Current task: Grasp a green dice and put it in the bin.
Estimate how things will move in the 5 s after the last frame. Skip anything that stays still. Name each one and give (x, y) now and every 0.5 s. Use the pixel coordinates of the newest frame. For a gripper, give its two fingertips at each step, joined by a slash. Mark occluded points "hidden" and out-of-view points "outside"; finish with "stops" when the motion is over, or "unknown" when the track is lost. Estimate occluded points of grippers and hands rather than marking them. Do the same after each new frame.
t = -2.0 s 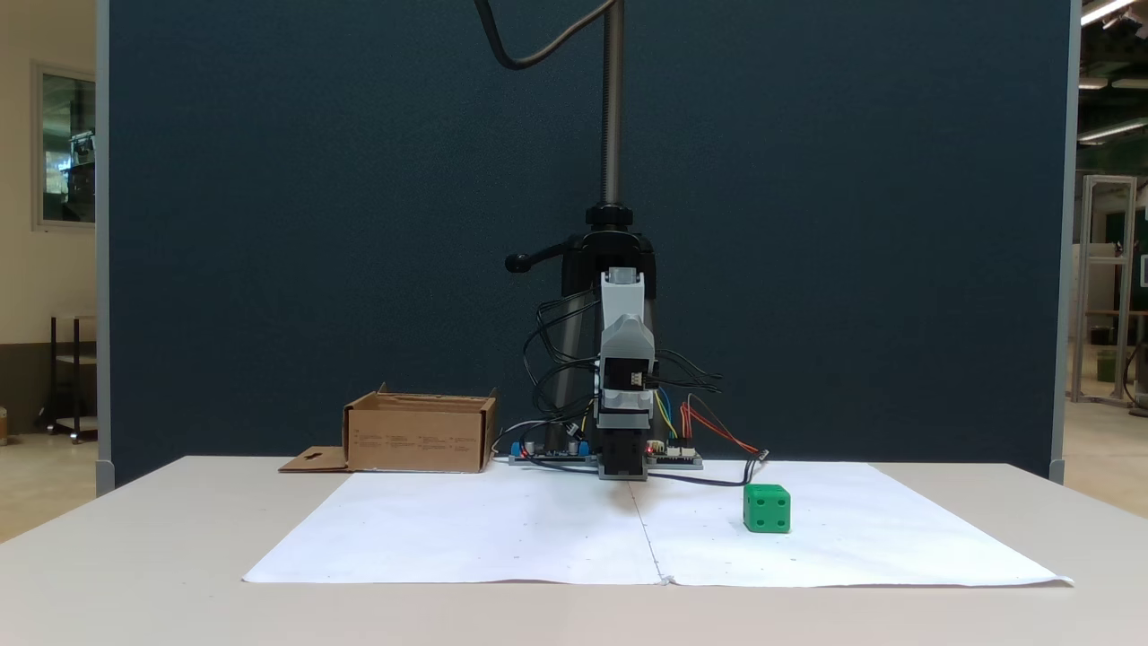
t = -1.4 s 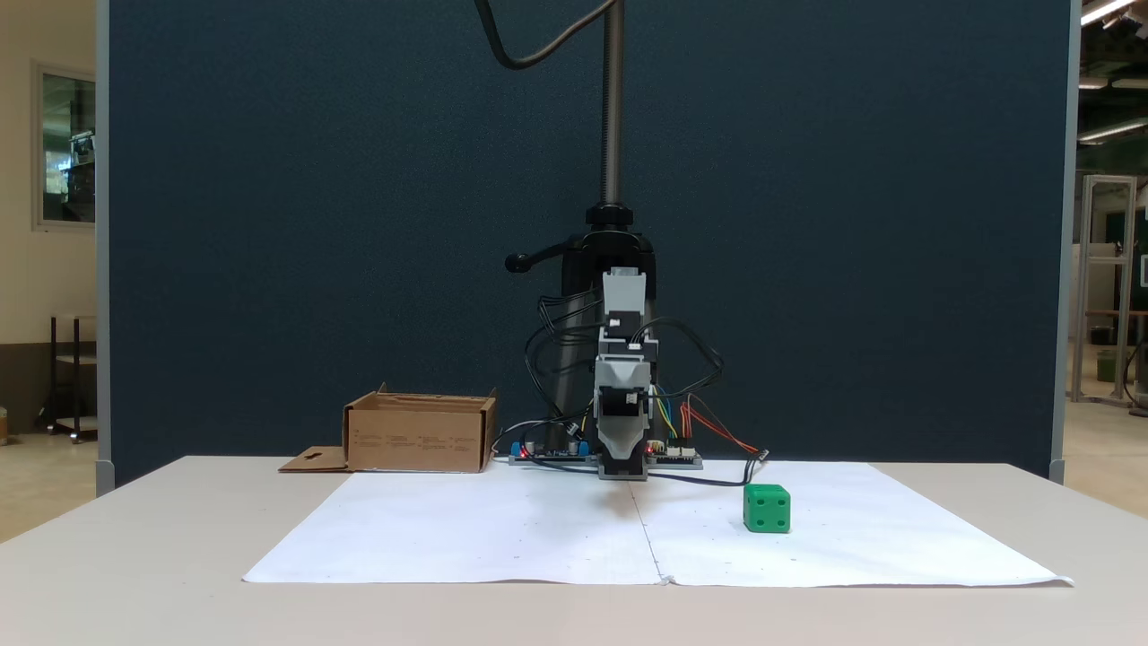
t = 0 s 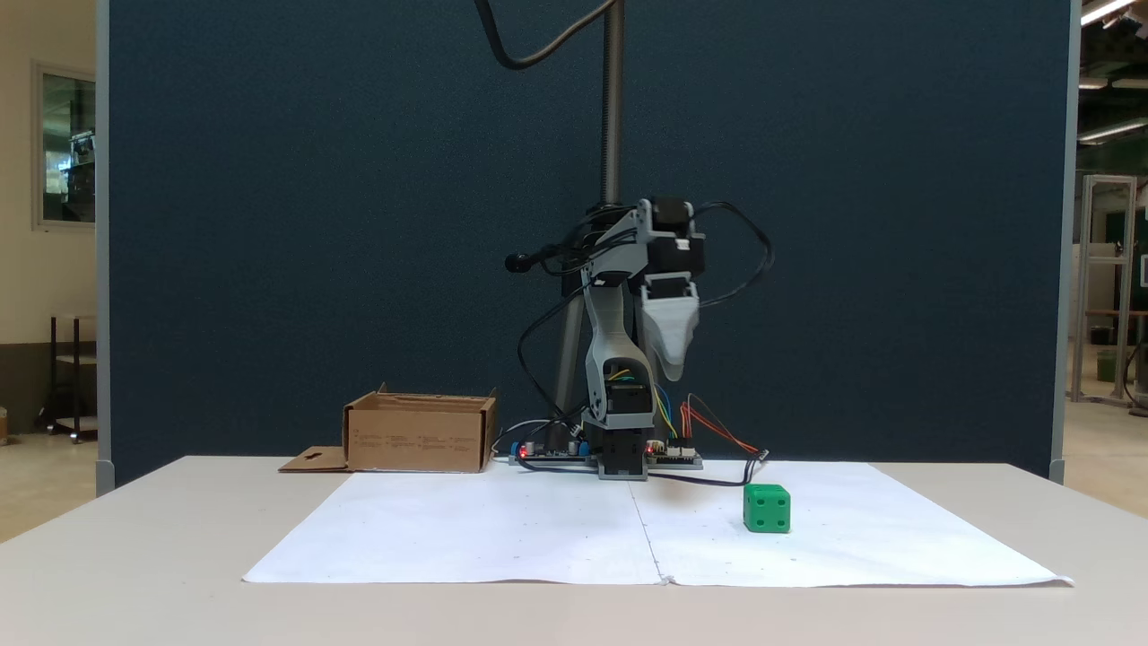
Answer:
gripper: (705, 340)/(703, 363) (732, 330)/(733, 356) (759, 382)/(754, 400) (785, 405)/(778, 420) (799, 407)/(791, 422) (814, 408)/(801, 422) (823, 426)/(810, 438) (813, 439)/(803, 448) (824, 457)/(812, 466) (832, 489)/(818, 492) (827, 505)/(813, 505)

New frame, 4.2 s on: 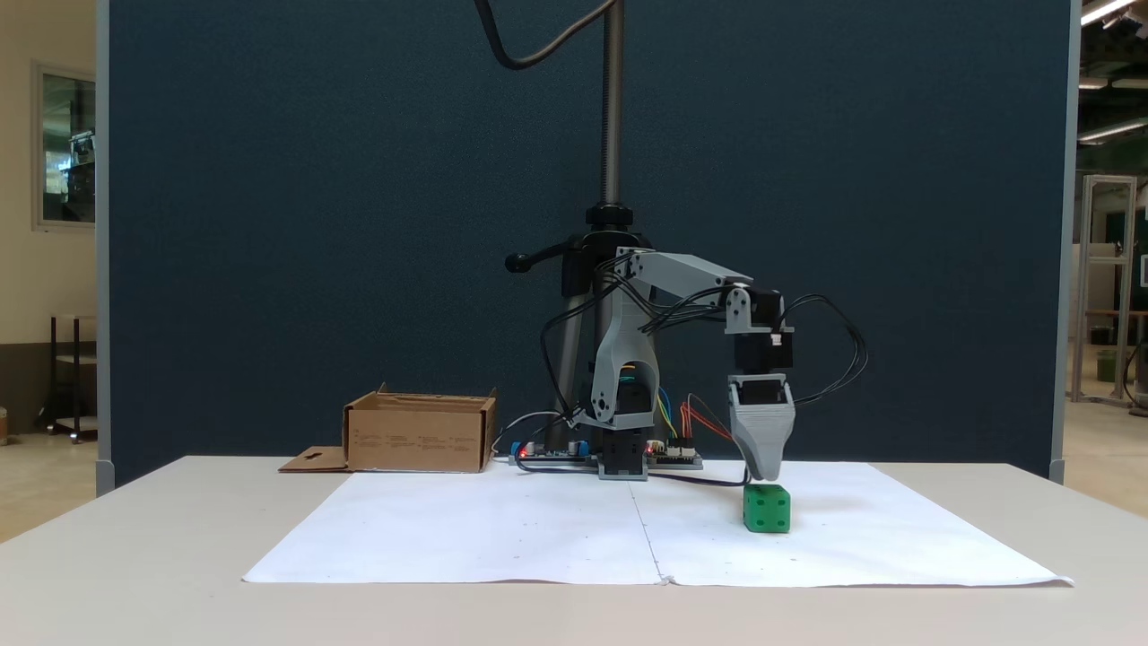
green dice: (766, 508) (766, 508) (766, 508) (766, 508) (766, 508) (766, 508) (766, 508) (762, 506) (702, 470) (585, 407) (457, 339)
gripper: (825, 467)/(812, 474) (832, 493)/(818, 496) (826, 507)/(813, 507) (826, 518)/(813, 516) (824, 528)/(811, 525) (824, 533)/(812, 529) (820, 533)/(809, 529) (814, 536)/(808, 533) (737, 483)/(740, 489) (557, 405)/(571, 423) (393, 317)/(415, 336)

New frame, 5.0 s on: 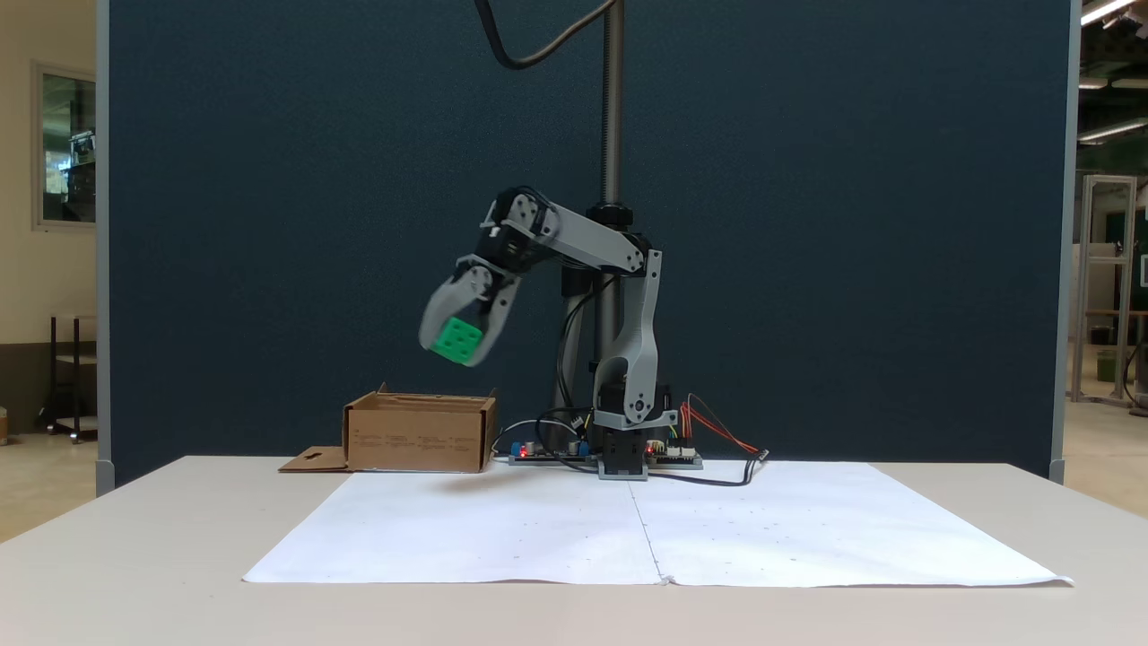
green dice: (457, 339) (438, 348) (438, 359) hidden hidden hidden hidden hidden hidden hidden hidden
gripper: (393, 317)/(415, 336) (368, 322)/(389, 339) (384, 348)/(404, 361) (367, 344)/(407, 367) (329, 274)/(366, 311) (456, 214)/(483, 272) (587, 298)/(598, 357) (641, 265)/(646, 329) (639, 265)/(645, 325) (635, 295)/(640, 350) (632, 255)/(636, 301)

